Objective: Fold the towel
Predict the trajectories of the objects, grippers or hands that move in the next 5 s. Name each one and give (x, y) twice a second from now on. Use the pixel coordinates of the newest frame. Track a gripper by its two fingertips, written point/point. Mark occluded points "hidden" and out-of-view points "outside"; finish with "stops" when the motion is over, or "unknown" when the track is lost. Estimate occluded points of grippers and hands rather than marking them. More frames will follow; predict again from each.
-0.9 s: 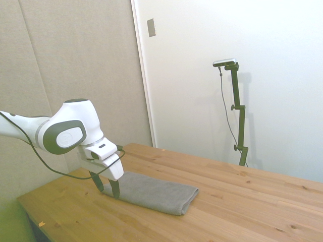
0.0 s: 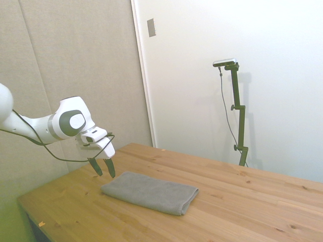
gray towel: (150, 193) (150, 193) (150, 193) (150, 193) (150, 193) (150, 192) (151, 189) (155, 185) (165, 186) (170, 192) (172, 196)
gripper: (114, 176)/(102, 174) (118, 176)/(109, 178) (119, 178)/(111, 183) (123, 179)/(116, 184) (125, 180)/(116, 184) (122, 182)/(118, 183) (124, 170)/(123, 170) (140, 156)/(140, 156) (165, 167)/(165, 167) (176, 175)/(176, 175) (184, 180)/(178, 177)

